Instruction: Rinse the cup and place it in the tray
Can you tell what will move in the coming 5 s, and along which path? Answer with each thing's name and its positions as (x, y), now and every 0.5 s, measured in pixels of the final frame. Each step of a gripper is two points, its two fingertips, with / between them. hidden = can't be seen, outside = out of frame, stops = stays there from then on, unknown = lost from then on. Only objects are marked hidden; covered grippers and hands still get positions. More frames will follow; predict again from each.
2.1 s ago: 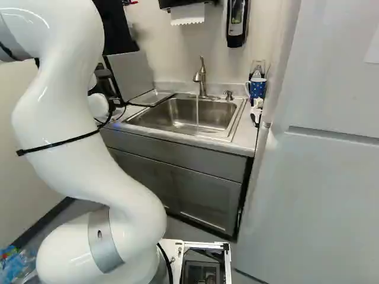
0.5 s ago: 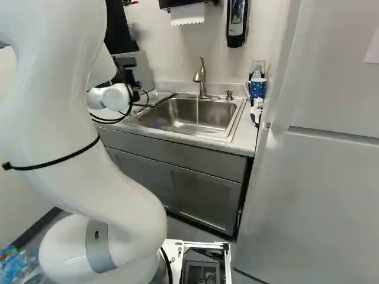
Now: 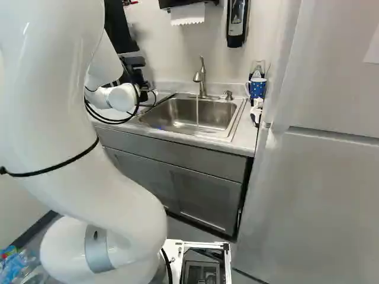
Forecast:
black cup: (140, 91) (149, 91) (158, 91) (167, 93) (176, 100) (185, 102) (190, 105) (195, 104) (197, 104) stops
black robot gripper: (134, 88)/(147, 89) (142, 88)/(155, 89) (151, 88)/(164, 89) (160, 90)/(173, 91) (170, 97)/(183, 98) (178, 99)/(191, 100) (183, 102)/(196, 103) (188, 101)/(201, 103) (190, 101)/(203, 102) stops

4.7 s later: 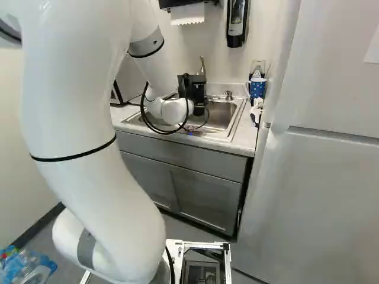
black cup: (198, 104) (198, 104) (198, 104) (198, 104) (198, 104) (198, 104) (198, 104) (198, 104) (198, 104) (197, 104) (188, 102)
black robot gripper: (192, 101)/(205, 102) (192, 101)/(205, 102) (192, 101)/(205, 102) (192, 101)/(205, 102) (192, 101)/(205, 102) (192, 101)/(205, 102) (192, 101)/(205, 102) (192, 101)/(205, 102) (192, 101)/(205, 102) (190, 101)/(203, 102) (182, 100)/(195, 101)

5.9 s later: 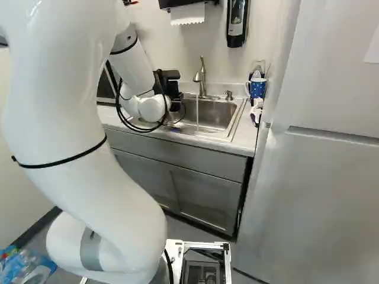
black cup: (174, 100) (169, 95) (165, 91) (163, 88) (162, 86) (161, 87) (160, 86) (159, 86) stops
black robot gripper: (167, 97)/(180, 98) (162, 92)/(175, 94) (158, 88)/(171, 89) (156, 85)/(169, 86) (156, 83)/(169, 85) (156, 82)/(168, 86) (156, 80)/(167, 88) (158, 79)/(166, 89) (159, 79)/(164, 89) (161, 78)/(163, 90) (163, 78)/(161, 90)

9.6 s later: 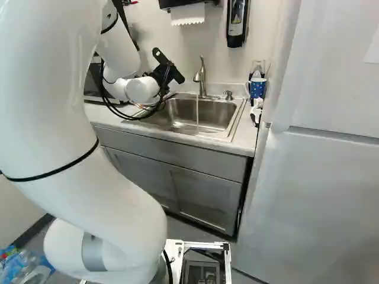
black cup: (159, 86) (160, 86) (160, 87) (160, 86) (160, 86) (157, 84) (153, 82) (151, 82) (151, 84) (152, 88) (152, 88)
black robot gripper: (158, 79)/(165, 89) (156, 80)/(167, 88) (156, 82)/(168, 86) (155, 82)/(167, 85) (154, 83)/(167, 84) (150, 81)/(163, 82) (146, 79)/(160, 80) (144, 79)/(158, 80) (144, 81)/(158, 82) (144, 85)/(158, 86) (144, 85)/(158, 87)

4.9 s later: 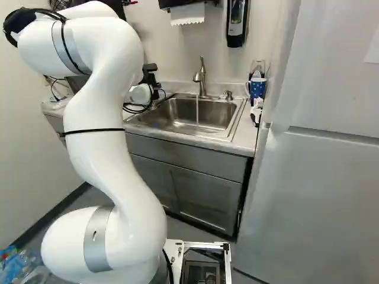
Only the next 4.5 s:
black robot gripper: (144, 85)/(158, 86) (144, 86)/(159, 87) (143, 86)/(160, 88) (140, 85)/(163, 87) (138, 82)/(163, 84) (137, 77)/(162, 79) (136, 71)/(161, 73) (137, 66)/(163, 68) (141, 61)/(167, 63) (145, 57)/(171, 59)

